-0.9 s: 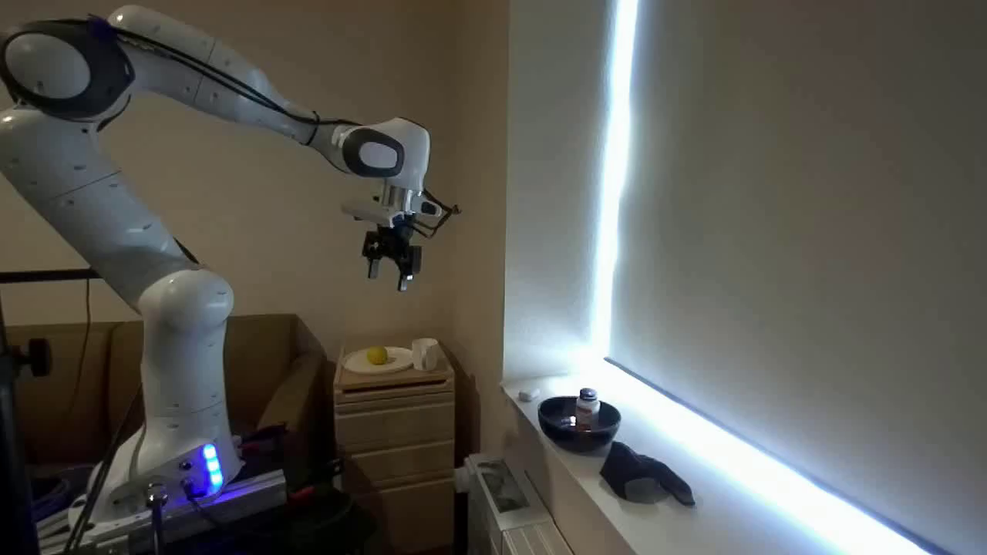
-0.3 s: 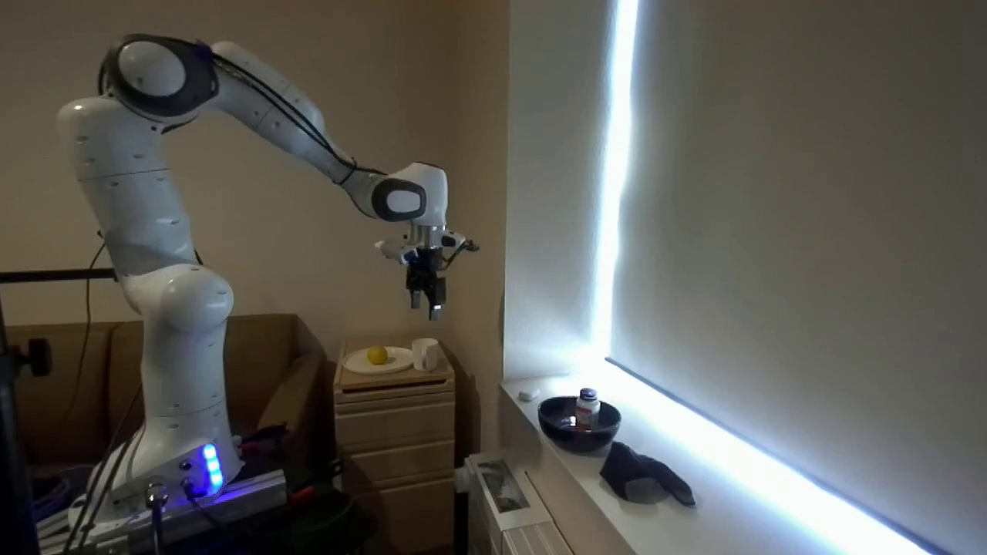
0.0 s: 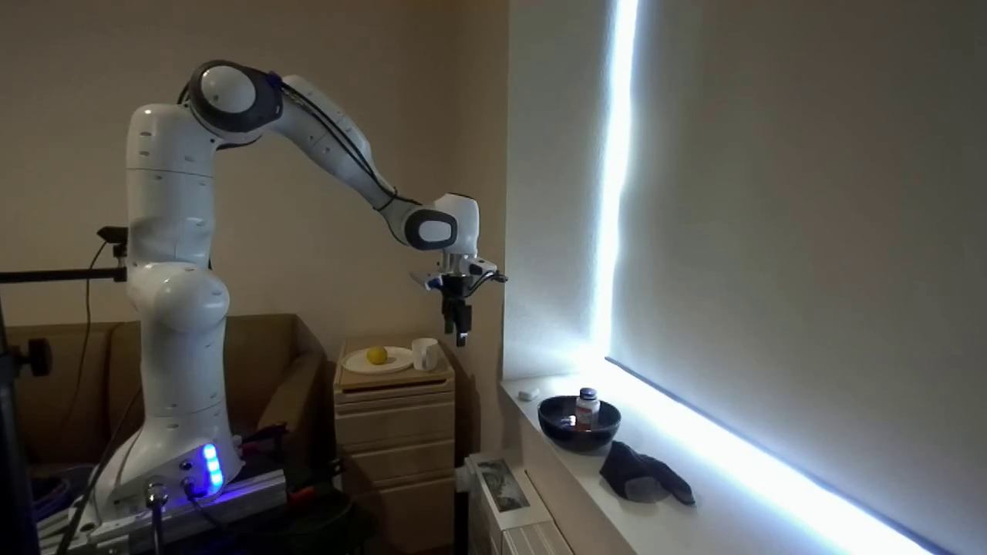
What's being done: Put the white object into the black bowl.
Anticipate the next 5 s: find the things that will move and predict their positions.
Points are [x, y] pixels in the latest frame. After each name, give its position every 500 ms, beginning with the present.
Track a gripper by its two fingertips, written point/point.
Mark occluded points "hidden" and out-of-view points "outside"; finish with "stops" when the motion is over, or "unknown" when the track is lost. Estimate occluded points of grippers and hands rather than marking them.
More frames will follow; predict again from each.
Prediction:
gripper: [461, 346]/[450, 334] [471, 351]/[468, 338] [496, 361]/[501, 345] [496, 372]/[508, 358] [515, 380]/[536, 368] [518, 385]/[540, 374] [517, 388]/[539, 377] [514, 392]/[536, 381] [511, 405]/[534, 396] [515, 403]/[531, 397] [533, 393]/[550, 385]

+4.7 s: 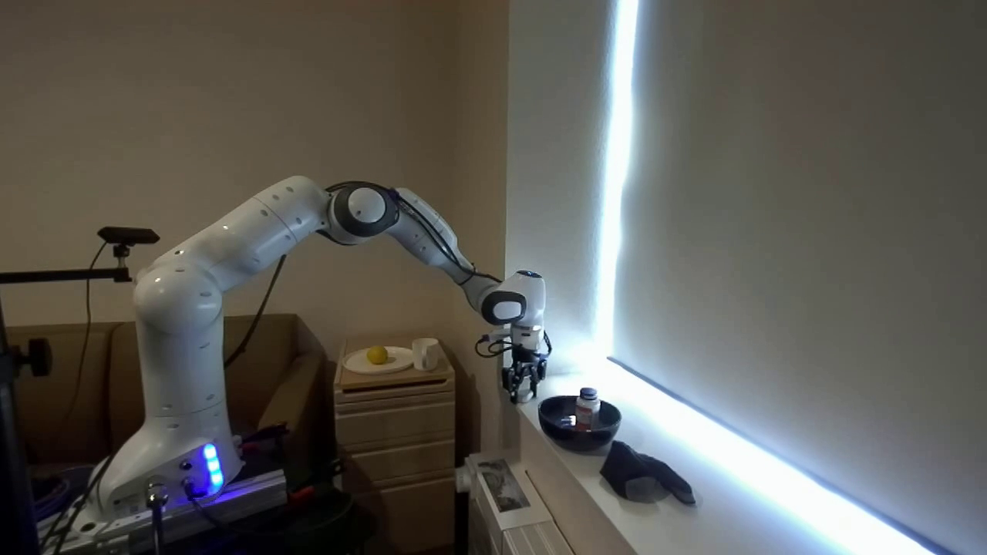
small white object: [526, 393] [546, 389] [566, 385] [576, 387] [569, 397] [567, 405] [567, 411] [568, 416] stops
gripper: [515, 403]/[532, 396] [557, 380]/[575, 371] [578, 386]/[598, 376] [567, 396]/[587, 387] [558, 406]/[578, 398] [555, 415]/[575, 408] [558, 418]/[579, 410] [559, 425]/[580, 418] [558, 427]/[587, 417] [561, 405]/[590, 394] [567, 341]/[593, 326]

